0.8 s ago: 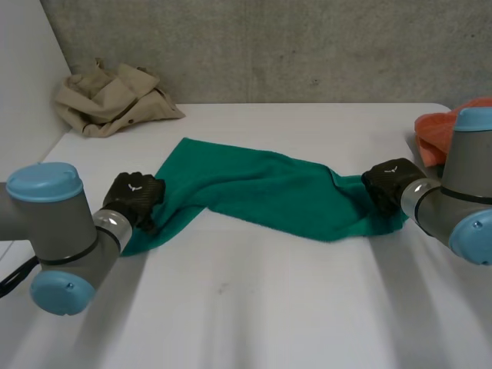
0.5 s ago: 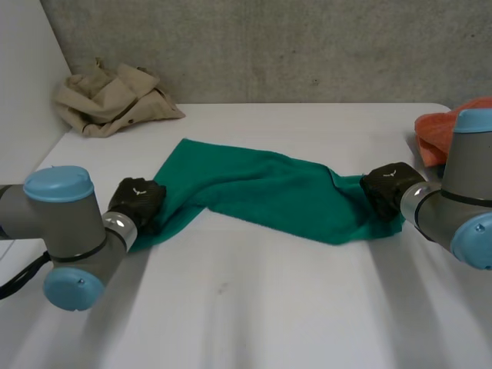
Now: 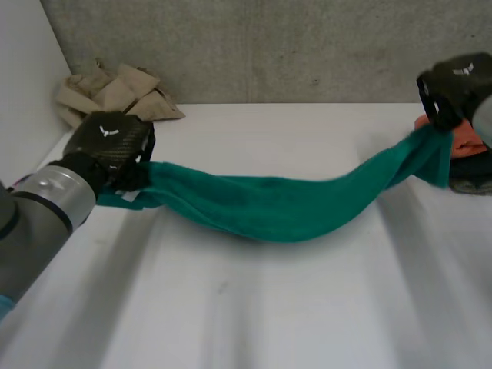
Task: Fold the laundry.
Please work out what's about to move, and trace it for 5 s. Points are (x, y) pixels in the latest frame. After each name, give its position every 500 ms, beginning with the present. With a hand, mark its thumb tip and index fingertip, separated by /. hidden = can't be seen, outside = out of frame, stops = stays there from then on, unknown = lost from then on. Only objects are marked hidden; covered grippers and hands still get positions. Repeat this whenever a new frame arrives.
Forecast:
green towel: (281, 198) (271, 210) (244, 191) (245, 198) (279, 131) (259, 114) (257, 161) (261, 195) (261, 190) (260, 182) (267, 140)
left robot hand: (141, 181)/(146, 165) (155, 178)/(159, 165) (167, 121)/(171, 104) (143, 139)/(145, 125) (115, 62)/(117, 50) (112, 110)/(115, 98) (118, 191)/(125, 167) (118, 262)/(137, 227) (120, 252)/(142, 218) (117, 222)/(132, 204) (89, 130)/(99, 117)
right robot hand: (444, 128)/(432, 118) (371, 118)/(371, 51) (369, 209)/(358, 162) (403, 200)/(392, 180) (451, 81)/(446, 65) (426, 112)/(418, 97) (418, 186)/(406, 161) (426, 258)/(398, 222) (415, 246)/(385, 212) (404, 213)/(387, 192) (445, 122)/(434, 107)

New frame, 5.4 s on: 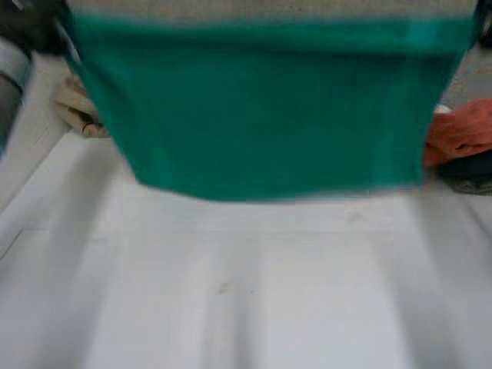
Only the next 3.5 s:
green towel: (274, 102) (230, 128) (199, 145) (194, 138) (216, 142) (280, 194) (253, 86) (262, 199)
left robot hand: (65, 49)/(71, 37) (99, 117)/(108, 100) (133, 136)/(145, 114) (152, 94)/(169, 65) outside (101, 141)/(108, 128) outside (83, 223)/(95, 206)
right robot hand: (484, 43)/(477, 29) (415, 150)/(403, 110) (343, 209)/(330, 150) (305, 188)/(298, 141) (360, 169)/(353, 152) (445, 145)/(429, 129) outside (449, 214)/(433, 201)

